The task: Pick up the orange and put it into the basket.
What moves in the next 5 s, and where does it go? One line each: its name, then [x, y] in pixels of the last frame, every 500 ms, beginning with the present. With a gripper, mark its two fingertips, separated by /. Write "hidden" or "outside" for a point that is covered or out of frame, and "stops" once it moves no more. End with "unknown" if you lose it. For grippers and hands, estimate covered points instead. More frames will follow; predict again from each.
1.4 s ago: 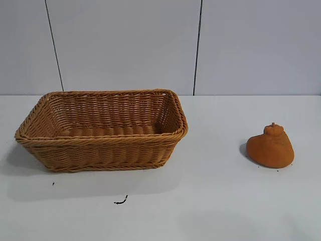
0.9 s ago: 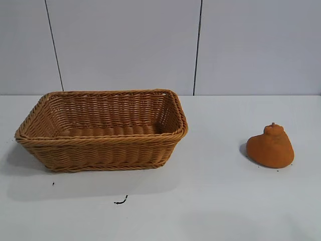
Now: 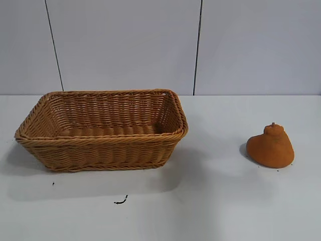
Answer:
orange plush fruit: [271, 148] [271, 148] [271, 148] [271, 146] [235, 122] [188, 93] [142, 65] [114, 114] [118, 133] stops
black robot gripper: outside [274, 80]/[320, 85] [258, 129]/[305, 136] [265, 145]/[292, 141] [231, 125]/[252, 117] [185, 97]/[205, 87] [140, 69]/[159, 57] [111, 118]/[127, 107] [94, 121]/[140, 115] [134, 89]/[179, 84] [197, 68]/[240, 68]

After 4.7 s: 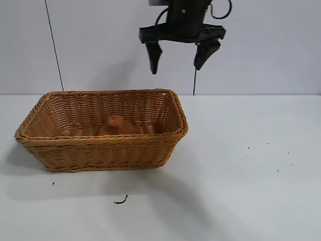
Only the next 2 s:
black robot gripper: [154, 74]/[198, 70] [230, 64]/[274, 66] [253, 69]/[301, 72] outside outside

